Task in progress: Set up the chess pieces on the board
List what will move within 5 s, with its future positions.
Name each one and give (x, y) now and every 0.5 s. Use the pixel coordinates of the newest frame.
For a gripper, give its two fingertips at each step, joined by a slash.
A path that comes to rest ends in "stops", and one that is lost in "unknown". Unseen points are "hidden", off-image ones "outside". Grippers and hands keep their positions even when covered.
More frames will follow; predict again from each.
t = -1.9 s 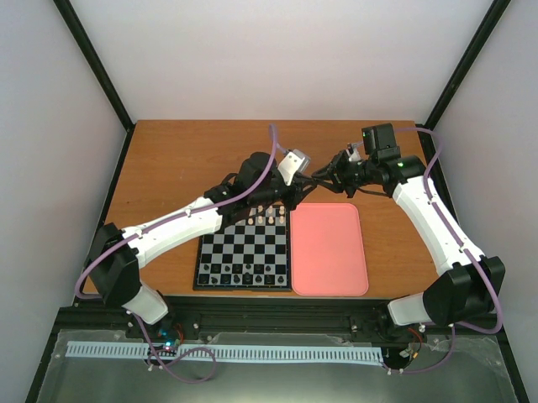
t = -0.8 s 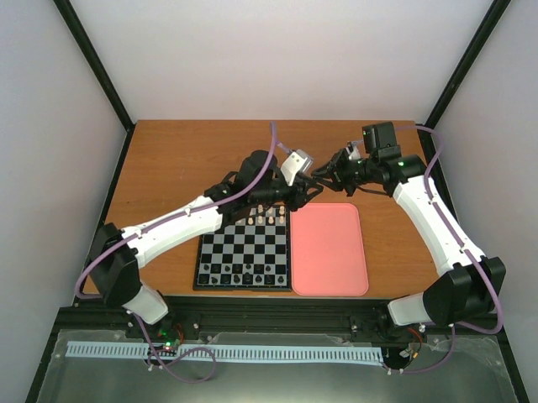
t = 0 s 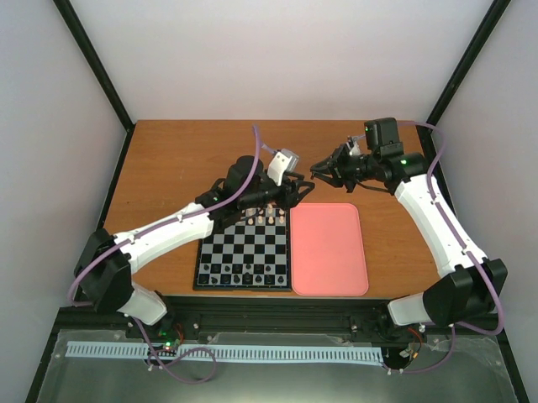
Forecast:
robot's left gripper: (304, 177)/(313, 185) (307, 174)/(315, 180) (312, 174)/(316, 177) (311, 173)/(312, 174) (311, 174)/(311, 175) (306, 184)/(307, 185) (271, 215)/(271, 216) (268, 245)/(269, 245) (277, 260)/(278, 261) (278, 263)/(279, 263) (276, 270)/(277, 271)
robot's right gripper: (311, 169)/(314, 173) (311, 168)/(313, 172) (311, 167)/(313, 172) (311, 166)/(313, 170) (309, 163)/(314, 172) (310, 160)/(318, 174) (329, 173)/(343, 183) (339, 191)/(356, 198) (340, 201)/(357, 206) (349, 208)/(365, 215) (353, 208)/(369, 216)

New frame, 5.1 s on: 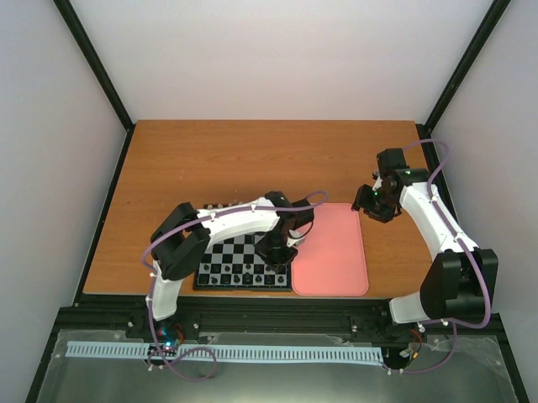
robot's left gripper: (276, 271)/(277, 272) (278, 273)/(279, 273) (277, 274)/(278, 274) (277, 273)/(278, 273) (277, 270)/(279, 272) (275, 270)/(280, 273) (280, 260)/(286, 264) (283, 257)/(283, 257) (284, 256)/(284, 256) (282, 260)/(282, 260) (280, 264)/(280, 264)

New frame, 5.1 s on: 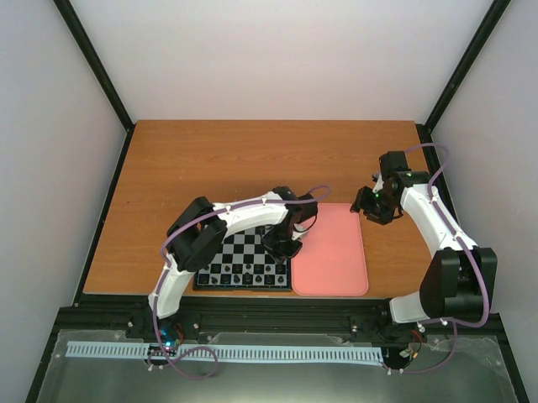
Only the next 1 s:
robot's left gripper: (281, 264)/(281, 264) (284, 245)/(291, 250) (254, 182)/(284, 194)
robot's right gripper: (351, 210)/(367, 217) (347, 206)/(374, 218) (346, 198)/(375, 211)

